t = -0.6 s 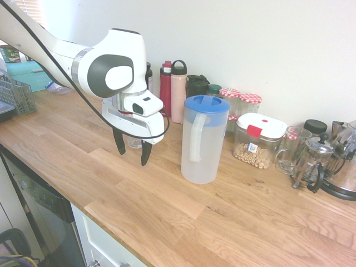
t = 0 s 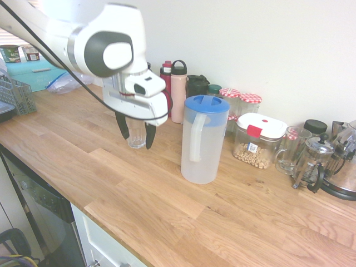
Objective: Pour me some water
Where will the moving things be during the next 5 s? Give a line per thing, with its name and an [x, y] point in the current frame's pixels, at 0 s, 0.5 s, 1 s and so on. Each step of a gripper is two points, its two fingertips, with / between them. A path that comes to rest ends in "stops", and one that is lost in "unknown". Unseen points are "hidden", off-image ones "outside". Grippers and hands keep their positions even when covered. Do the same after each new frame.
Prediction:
translucent pitcher with blue lid: [203, 139] [203, 139] [203, 139] [203, 139] [203, 139] [203, 139] [205, 137] [199, 122] [171, 112] [150, 116] [151, 118]
gripper: [149, 141]/[128, 132] [182, 110]/[153, 104] [210, 125]/[180, 117] [216, 135]/[187, 129] [212, 134]/[190, 129] [207, 134]/[195, 131] [204, 132]/[200, 132] [203, 108]/[200, 108] [167, 88]/[164, 89] [153, 92]/[150, 94] [154, 87]/[151, 89]

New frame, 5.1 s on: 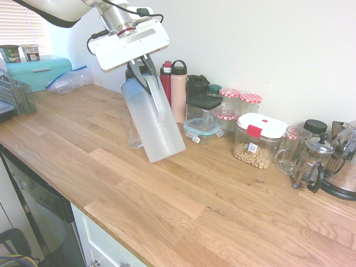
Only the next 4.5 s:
translucent pitcher with blue lid: [152, 118] [153, 120] [155, 124] [155, 123] [156, 120] [165, 107] [185, 119] [210, 129] [221, 137] [221, 142]
gripper: [155, 88]/[153, 89] [155, 88]/[153, 90] [155, 91]/[152, 92] [156, 90]/[153, 91] [155, 89]/[153, 91] [172, 73]/[168, 74] [194, 98]/[190, 98] [212, 121]/[208, 120] [218, 132]/[215, 131] [216, 134]/[213, 133]

